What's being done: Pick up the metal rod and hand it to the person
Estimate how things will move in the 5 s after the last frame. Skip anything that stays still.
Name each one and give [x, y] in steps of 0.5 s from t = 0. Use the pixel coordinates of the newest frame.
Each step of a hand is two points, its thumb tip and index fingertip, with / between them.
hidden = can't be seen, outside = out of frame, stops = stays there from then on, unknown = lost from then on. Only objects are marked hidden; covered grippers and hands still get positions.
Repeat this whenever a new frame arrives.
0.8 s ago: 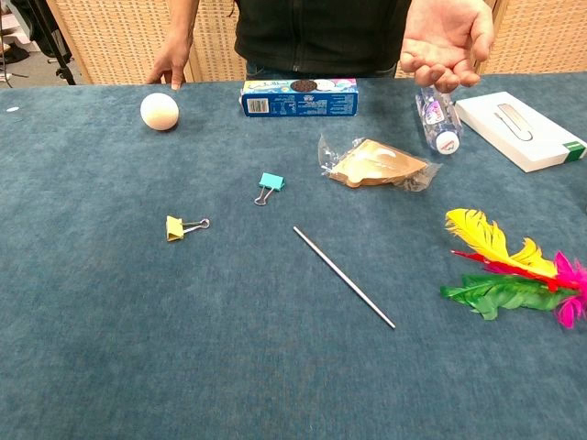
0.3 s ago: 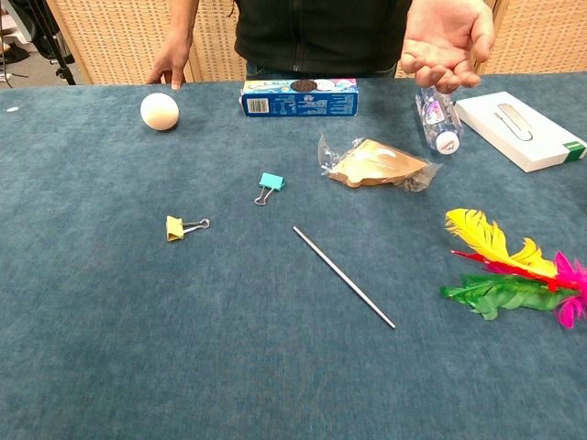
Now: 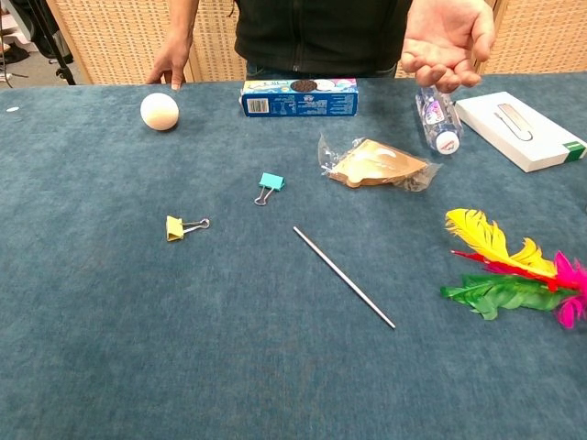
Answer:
thin metal rod: [344, 277] [344, 277] [344, 277] [344, 277] [344, 277] [343, 275] [345, 266] [350, 253] stops
white and black robot hand: outside [447, 248]/[415, 170] [390, 267]/[369, 201] [363, 285]/[346, 222] [360, 300]/[341, 236] [372, 308]/[353, 244] [389, 296]/[370, 234] [396, 270]/[377, 211] [371, 252]/[361, 210] [357, 254]/[353, 227] [349, 262]/[349, 241]

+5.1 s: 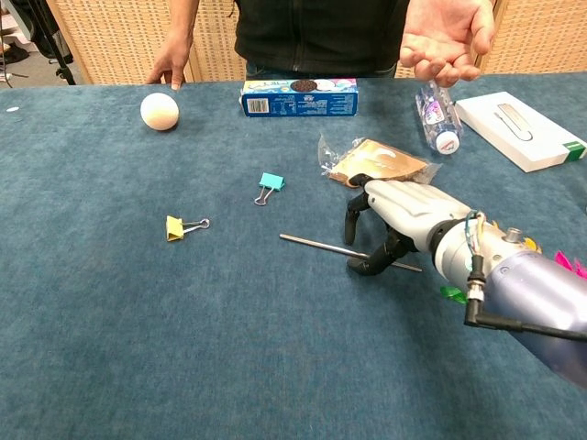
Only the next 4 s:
thin metal rod: [350, 253] [350, 253] [352, 258] [360, 231] [397, 146] [429, 70] [438, 32] [427, 45] [424, 56]
white and black robot hand: [349, 263]/[349, 243] [347, 263]/[349, 250] [348, 265]/[354, 257] [356, 237]/[363, 229] [394, 154]/[401, 143] [424, 78]/[432, 66] [440, 40]/[443, 14] [471, 31]/[474, 0] outside
human hand on the right: [482, 49]/[471, 73] [483, 49]/[472, 72] [482, 49]/[471, 72] [480, 51]/[469, 75] [476, 53]/[463, 77] [471, 56]/[459, 79] [471, 58]/[458, 79] [473, 62]/[458, 78] [474, 65]/[459, 80]

